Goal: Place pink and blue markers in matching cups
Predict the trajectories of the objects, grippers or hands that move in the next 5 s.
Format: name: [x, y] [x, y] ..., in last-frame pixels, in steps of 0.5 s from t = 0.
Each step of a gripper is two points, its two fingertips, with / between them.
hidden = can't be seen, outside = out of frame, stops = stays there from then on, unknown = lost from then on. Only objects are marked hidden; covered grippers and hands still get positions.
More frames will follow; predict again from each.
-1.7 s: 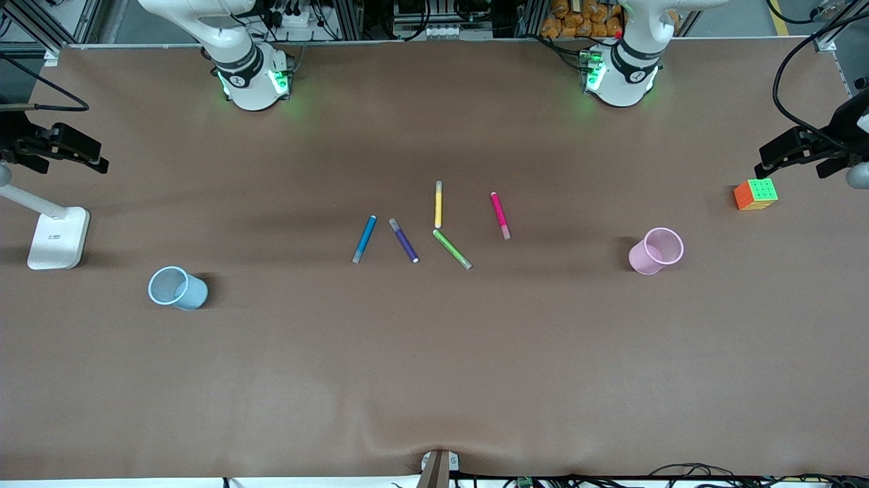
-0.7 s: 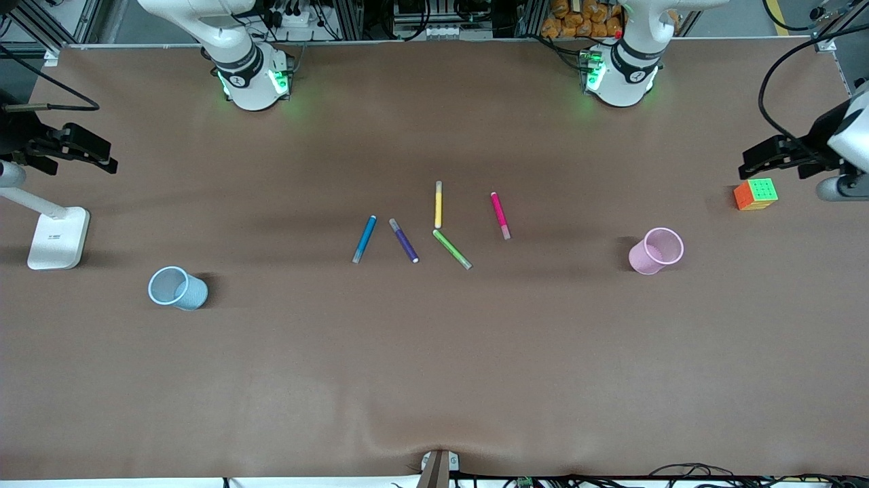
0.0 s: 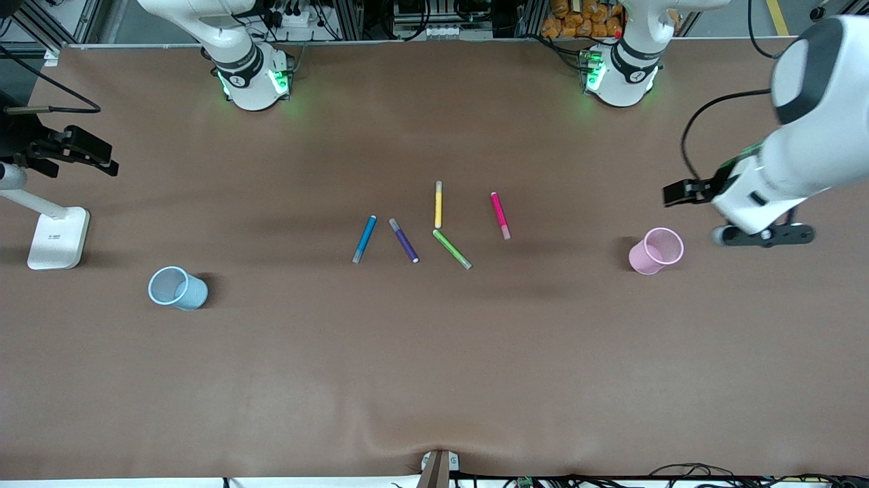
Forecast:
pink marker: [500, 216] [500, 216] [500, 216] [500, 216] hidden hidden [500, 216] [498, 218] [510, 222] [561, 225] hidden
robot's left gripper: [670, 203]/[719, 202] [610, 227]/[655, 224] [543, 242]/[585, 235] [500, 245]/[536, 234] [492, 248]/[525, 238] [487, 241]/[517, 231] [496, 238]/[512, 232] [502, 235]/[508, 233] [514, 241]/[519, 239] [567, 246]/[573, 245] [611, 255]/[618, 253]
robot's right gripper: [60, 172]/[115, 171] [60, 173]/[116, 171] [61, 174]/[116, 172] [61, 174]/[117, 172] [62, 175]/[117, 173] [62, 175]/[118, 173] [63, 175]/[118, 173] [63, 175]/[118, 173] [64, 176]/[119, 174] [145, 202]/[195, 194] [239, 237]/[282, 229]

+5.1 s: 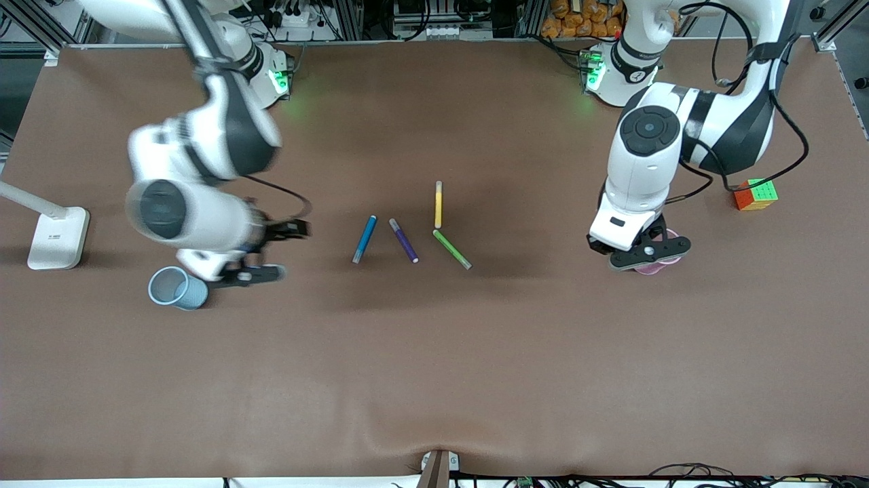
blue marker: [364, 239] [364, 239] [364, 239] [364, 239] [364, 239] [362, 239] hidden hidden [236, 285] [207, 276] [181, 275]
robot's left gripper: [616, 256]/[623, 254] [660, 265]/[667, 264] [675, 271]/[682, 271] [681, 275]/[688, 275] [667, 274]/[681, 274] [656, 273]/[700, 273] [664, 280]/[710, 279] [670, 293]/[717, 291] [678, 304]/[727, 305] [682, 299]/[731, 299] [690, 262]/[737, 261]
robot's right gripper: [256, 240]/[299, 234] [326, 246]/[365, 249] [332, 253]/[367, 258] [336, 251]/[369, 256] [340, 249]/[371, 254] [354, 253]/[360, 254] [338, 265]/[344, 264] [290, 285]/[296, 280] [249, 291]/[253, 286] [220, 280]/[223, 273] [182, 270]/[184, 262]

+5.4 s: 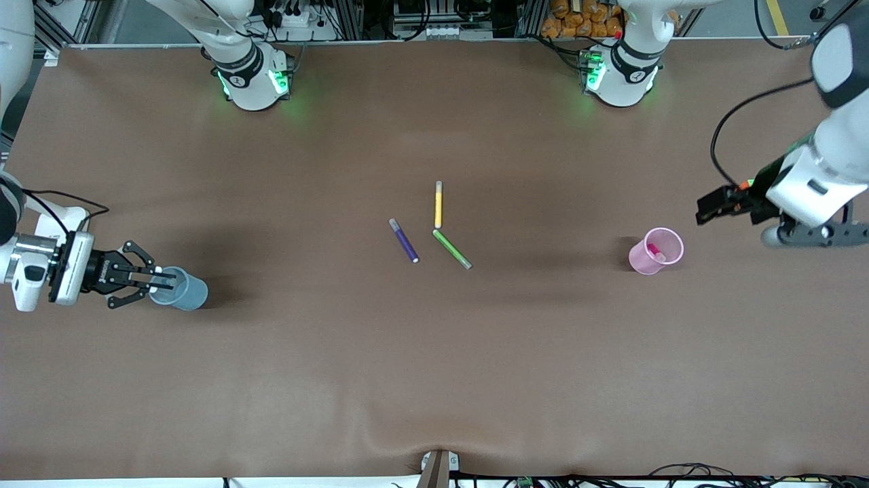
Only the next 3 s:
robot's left gripper: [702, 221]/[753, 220] [725, 172]/[779, 169] [768, 164]/[825, 165] [775, 160]/[831, 160] [767, 160]/[823, 160] stops
robot's right gripper: [173, 287]/[175, 279] [168, 297]/[172, 280] [137, 302]/[150, 260] [89, 287]/[121, 251] [67, 257]/[114, 234] [54, 203]/[106, 196] [56, 182]/[106, 181]

